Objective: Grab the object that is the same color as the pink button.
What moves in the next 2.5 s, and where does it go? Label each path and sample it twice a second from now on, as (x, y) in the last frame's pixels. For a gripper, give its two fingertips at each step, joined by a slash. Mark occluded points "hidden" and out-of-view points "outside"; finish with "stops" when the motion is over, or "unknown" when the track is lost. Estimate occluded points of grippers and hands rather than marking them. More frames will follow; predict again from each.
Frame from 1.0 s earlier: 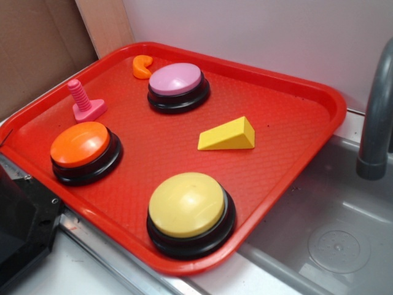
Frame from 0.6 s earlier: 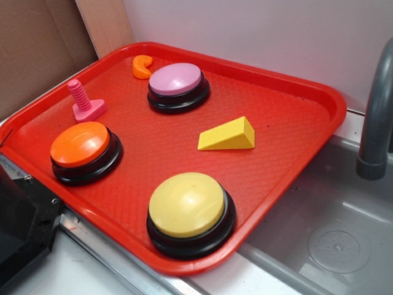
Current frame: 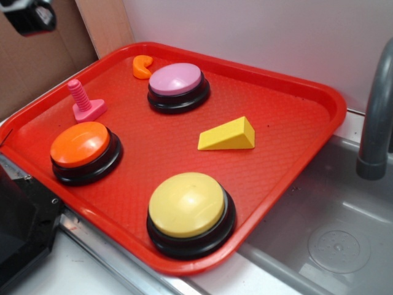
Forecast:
robot's right gripper: (0, 48)/(49, 40) (38, 73)/(87, 59) (43, 99)/(89, 88) (57, 108)/(100, 97) (67, 113)/(96, 105) (69, 113)/(93, 107)

